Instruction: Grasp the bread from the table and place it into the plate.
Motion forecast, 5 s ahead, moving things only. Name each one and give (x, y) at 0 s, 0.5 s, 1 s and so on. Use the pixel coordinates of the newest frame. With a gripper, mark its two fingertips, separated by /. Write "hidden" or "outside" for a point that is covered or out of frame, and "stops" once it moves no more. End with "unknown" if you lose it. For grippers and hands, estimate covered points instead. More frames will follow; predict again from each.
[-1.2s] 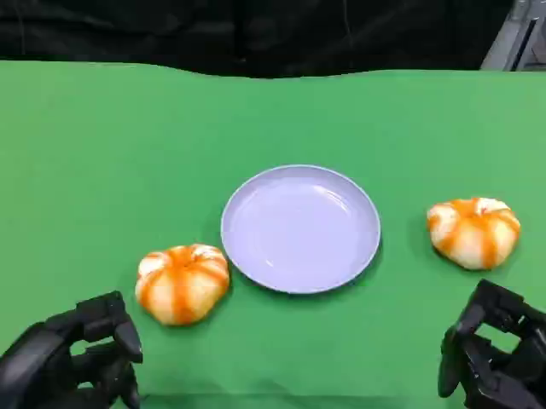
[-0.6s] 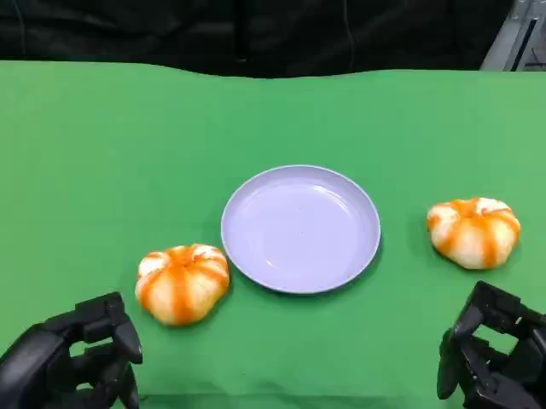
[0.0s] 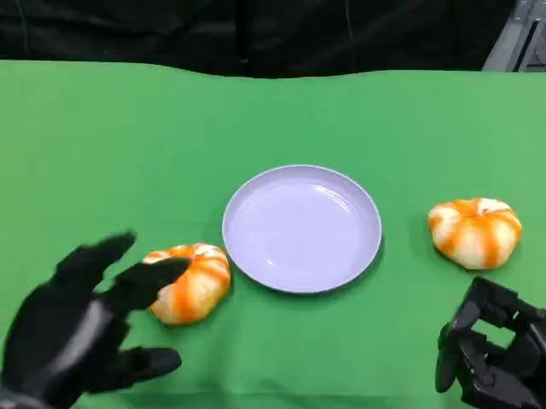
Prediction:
orange striped bread: (183, 284) (183, 284) (183, 284) (185, 280) (187, 277) (182, 254) (183, 189) (258, 175) (299, 213) (311, 220) (296, 189)
left gripper: (177, 360)/(187, 263) (182, 343)/(191, 246) (182, 336)/(181, 248) (180, 325)/(182, 251) (178, 315)/(183, 253) (170, 294)/(177, 241) (160, 235)/(177, 178) (232, 218)/(254, 162) (272, 246)/(297, 196) (293, 271)/(310, 205) (293, 276)/(296, 181)
right gripper: (467, 399)/(441, 389) (467, 398)/(443, 388) (467, 400)/(444, 389) (467, 402)/(443, 391) (467, 403)/(442, 392) (467, 403)/(442, 392) (467, 404)/(443, 393) (465, 403)/(441, 391) (463, 405)/(438, 395) (461, 407)/(435, 397) (459, 407)/(433, 396)

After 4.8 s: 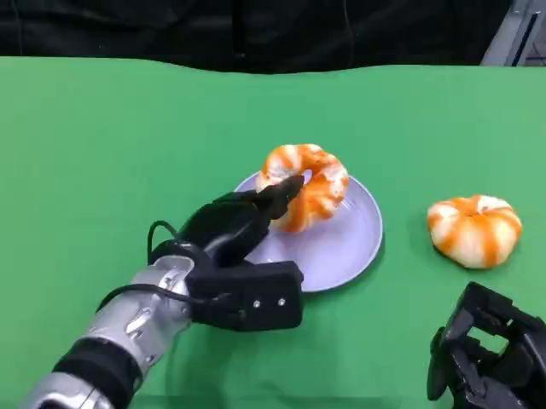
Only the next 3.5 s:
orange striped bread: (302, 187) (286, 191) (276, 211) (262, 228) (258, 245) (257, 248) stops
left gripper: (300, 276)/(302, 180) (283, 276)/(286, 182) (282, 269)/(287, 217) (288, 261)/(289, 231) (302, 247)/(307, 209) (246, 293)/(261, 264) (172, 354)/(198, 340) (128, 390)/(160, 386)

